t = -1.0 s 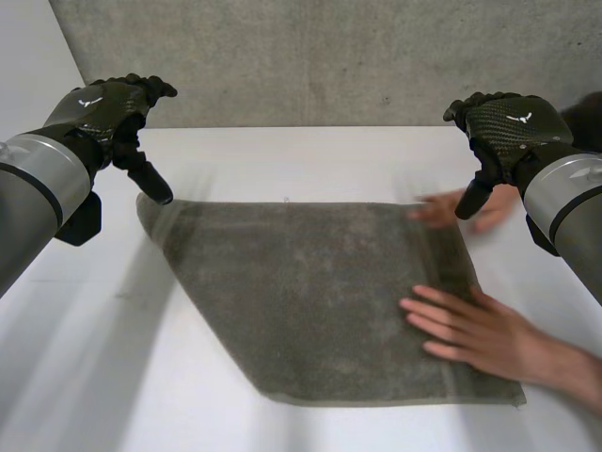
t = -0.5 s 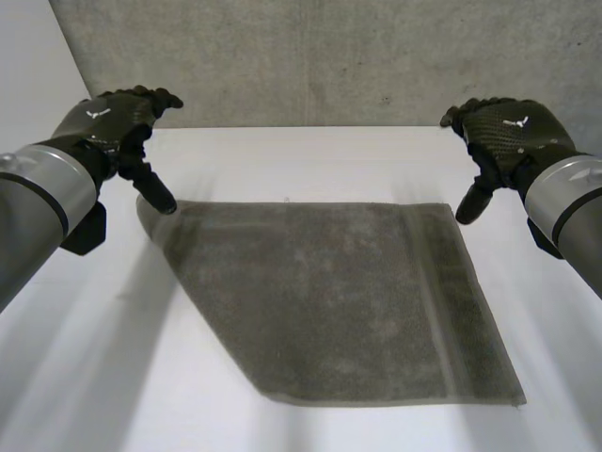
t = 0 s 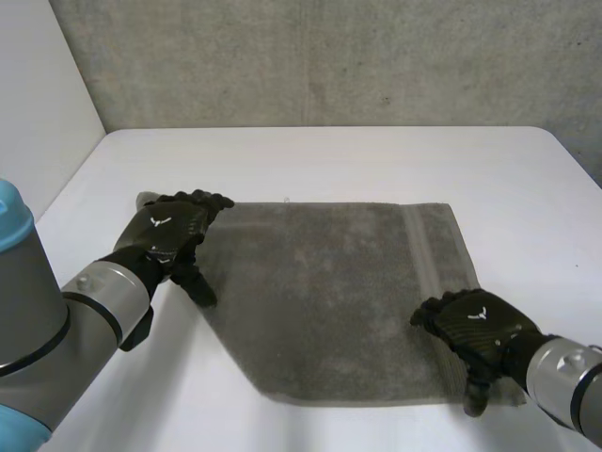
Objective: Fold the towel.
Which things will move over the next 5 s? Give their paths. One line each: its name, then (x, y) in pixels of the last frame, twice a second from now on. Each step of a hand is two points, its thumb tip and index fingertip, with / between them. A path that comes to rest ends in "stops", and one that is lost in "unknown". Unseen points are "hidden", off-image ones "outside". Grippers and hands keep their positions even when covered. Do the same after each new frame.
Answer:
grey towel: (337, 293) (337, 293) (336, 290) (323, 276) (318, 268) (318, 263) (312, 251) (307, 238) (318, 272) (296, 33) (325, 226)
left robot hand: (211, 302)/(232, 203) (213, 310)/(233, 212) (214, 315)/(234, 216) (214, 318)/(236, 219) (254, 360)/(284, 267) (289, 364)/(313, 306) (270, 309)/(291, 268) (252, 254)/(269, 230) (219, 242)/(235, 233) outside (228, 249)/(243, 237)
right robot hand: (473, 412)/(413, 322) (480, 398)/(433, 326) (483, 375)/(454, 331) (483, 337)/(457, 299) (489, 310)/(473, 280) (490, 299)/(478, 274) (492, 278)/(480, 252) (495, 256)/(483, 231) (468, 246)/(446, 225) outside (423, 256)/(410, 233)

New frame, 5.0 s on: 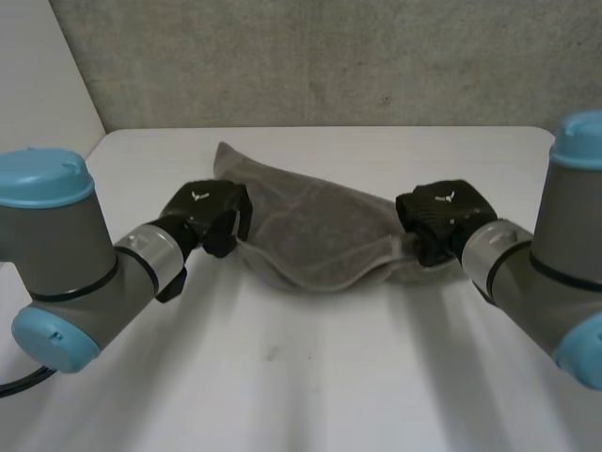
grey towel: (325, 226) (319, 212) (336, 202) (356, 195) (374, 190) (362, 185) (341, 238) (307, 144) (298, 142) (315, 237) (315, 244)
left robot hand: (228, 249)/(243, 237) (269, 289)/(290, 246) (270, 286)/(285, 211) (265, 276)/(269, 213) (261, 266)/(253, 226) (180, 157)/(185, 129) (164, 200)/(177, 181) (131, 109)/(145, 96) (146, 170)/(159, 148) (159, 297)/(176, 266) (131, 313)/(147, 275)
right robot hand: (423, 256)/(410, 233) (423, 197)/(411, 172) (435, 150)/(422, 121) (449, 129)/(433, 97) (463, 113)/(444, 79) (496, 107)/(478, 74) (482, 179)/(468, 154) outside (464, 162)/(454, 141) (482, 258)/(471, 234) (492, 262)/(483, 239)

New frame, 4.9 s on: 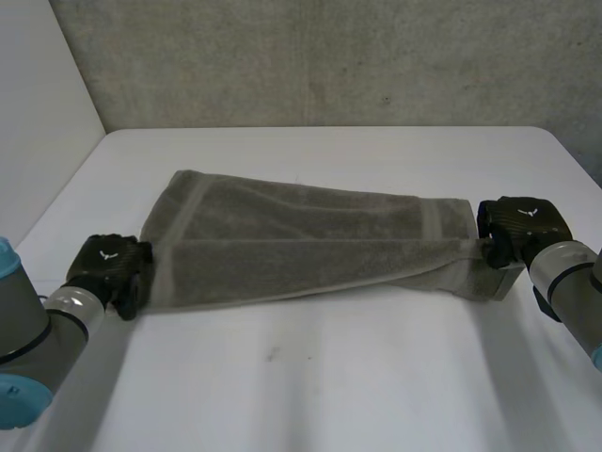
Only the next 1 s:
right robot hand: (493, 261)/(483, 238) (490, 266)/(481, 244) (487, 272)/(478, 249)

